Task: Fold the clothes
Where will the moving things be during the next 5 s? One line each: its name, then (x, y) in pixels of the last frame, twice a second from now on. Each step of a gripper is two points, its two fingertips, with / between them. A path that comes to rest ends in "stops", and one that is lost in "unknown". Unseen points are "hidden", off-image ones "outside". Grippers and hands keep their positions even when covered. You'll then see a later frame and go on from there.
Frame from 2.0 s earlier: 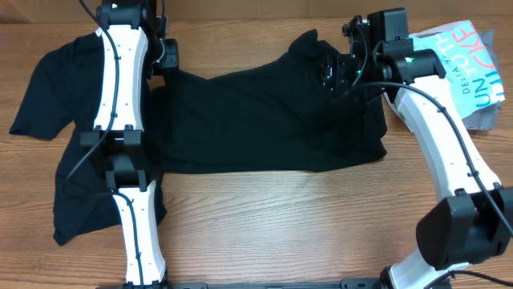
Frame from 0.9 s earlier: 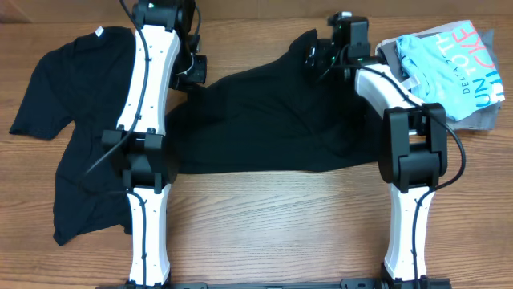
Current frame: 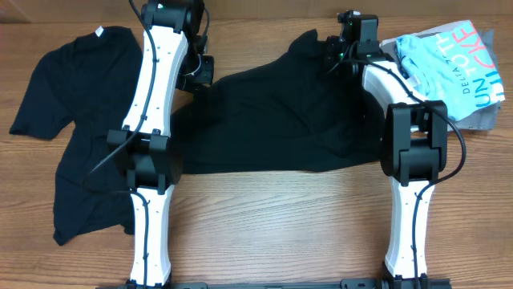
black garment with white logo: (281, 119) (282, 119) (279, 127) (276, 135) (275, 142) (278, 144) (282, 144) stops
robot's left gripper: (198, 91)/(198, 91) (198, 90)/(198, 90) (173, 86)/(173, 86) (163, 80)/(163, 80) (166, 110)/(167, 110) (162, 111)/(172, 111) (164, 106)/(173, 106) (136, 69)/(154, 69) (136, 74)/(153, 74) stops
robot's right gripper: (327, 45)/(329, 45) (339, 37)/(339, 37) (351, 78)/(351, 78) (369, 81)/(370, 81) (377, 144)/(378, 144) (377, 140)/(387, 142) (365, 102)/(384, 107) (332, 116)/(356, 118) (305, 116)/(323, 120) (311, 123)/(320, 124) (316, 112)/(316, 112)

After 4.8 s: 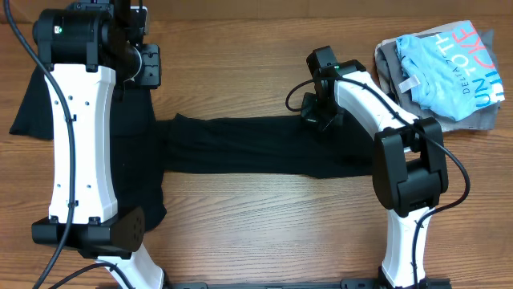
robot's left gripper: (136, 78)/(153, 77) (134, 78)/(151, 77) (132, 78)/(150, 77) (132, 75)/(150, 75) (132, 76)/(151, 76) (133, 76)/(150, 76) (133, 75)/(150, 75) (133, 74)/(150, 74) (133, 73)/(151, 73) (144, 87)/(164, 87) (174, 127)/(192, 127)
robot's right gripper: (316, 123)/(316, 123) (321, 70)/(321, 70) (335, 114)/(335, 114) (320, 139)/(336, 141) (312, 108)/(335, 110) (328, 111)/(341, 113) (329, 116)/(330, 116) (367, 120)/(367, 120) (382, 131)/(392, 134) (365, 119)/(392, 127) (355, 109)/(386, 119)

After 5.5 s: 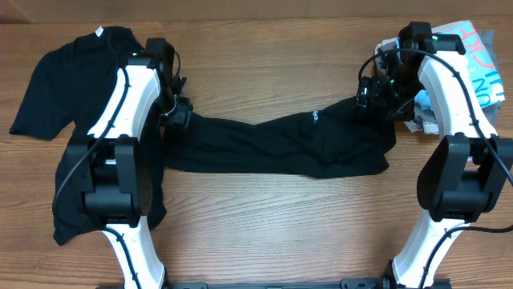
black garment with white logo: (287, 143) (282, 143) (279, 144) (281, 143) (266, 141) (271, 140) (276, 139) (279, 138) stops
robot's left gripper: (161, 124)/(185, 127) (168, 131)/(191, 134) (155, 138)/(174, 137) (176, 135)/(185, 135) (153, 129)/(153, 129) (151, 113)/(152, 113) (220, 115)/(221, 116) (239, 114)/(255, 117) (213, 117)/(249, 126) (213, 132)/(232, 133) (230, 132)/(230, 132)

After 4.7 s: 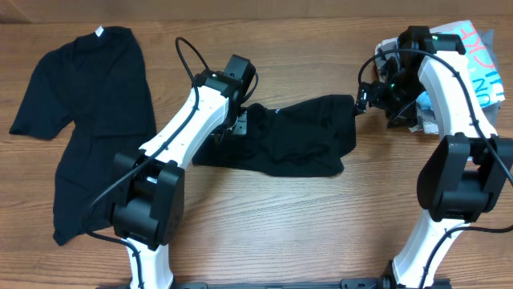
black garment with white logo: (281, 138) (281, 138) (281, 138) (281, 138) (281, 138) (280, 138) (279, 138) (275, 137) (271, 137) (266, 138) (302, 136)
robot's left gripper: (219, 132)/(226, 132) (254, 149)/(254, 149) (258, 164)/(266, 168) (235, 119)/(235, 119) (258, 122)/(258, 122) (266, 131)/(267, 131) (241, 92)/(254, 95) (175, 90)/(191, 90) (172, 96)/(188, 97) (172, 98)/(187, 99) (166, 97)/(181, 98)
robot's right gripper: (354, 115)/(388, 126) (354, 115)/(388, 125) (354, 116)/(388, 126) (354, 114)/(387, 125) (353, 113)/(387, 123) (350, 113)/(384, 124) (334, 134)/(363, 144) (319, 137)/(339, 147) (316, 132)/(330, 139) (303, 144)/(306, 144) (365, 131)/(365, 131)

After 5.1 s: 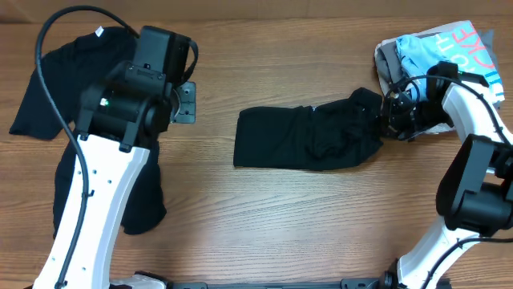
black garment with white logo: (311, 136) (282, 143) (281, 139) (278, 137) (274, 138) (271, 140) (269, 141) (268, 141) (267, 140) stops
robot's left gripper: (161, 97)/(176, 97) (146, 95)/(162, 94) stops
robot's right gripper: (364, 130)/(365, 130) (288, 150)/(289, 150) (277, 139)/(278, 139) (338, 118)/(339, 118) (248, 145)/(263, 141) (271, 126)/(300, 124) (280, 107)/(280, 107) (272, 102)/(274, 102) (232, 108)/(233, 108) (247, 106)/(275, 106) (268, 134)/(298, 134)

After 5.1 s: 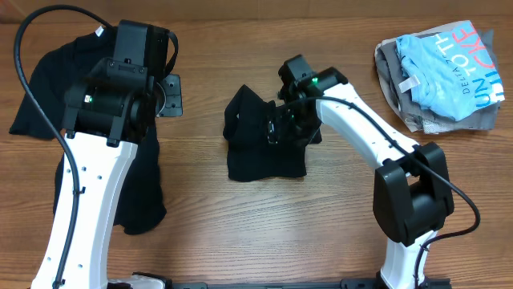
black garment with white logo: (268, 137) (286, 127) (296, 126) (299, 125) (298, 123) (302, 118) (321, 103) (362, 66) (467, 39) (488, 44) (471, 53)
robot's left gripper: (146, 93)/(164, 92) (146, 93)/(164, 92) (146, 93)/(164, 92) (152, 95)/(167, 95) (160, 97)/(172, 97) (160, 97)/(172, 97) (160, 96)/(173, 96) (161, 92)/(174, 92) (166, 86)/(178, 86) (169, 79)/(180, 78) (169, 76)/(181, 75)
robot's right gripper: (269, 141)/(298, 142) (299, 131)/(330, 131) (308, 105)/(346, 102) (269, 131)/(304, 120) (272, 140)/(304, 127) (295, 126)/(298, 125) (309, 95)/(313, 94) (372, 54)/(377, 53) outside (499, 33)/(505, 33) (440, 59)/(467, 55)

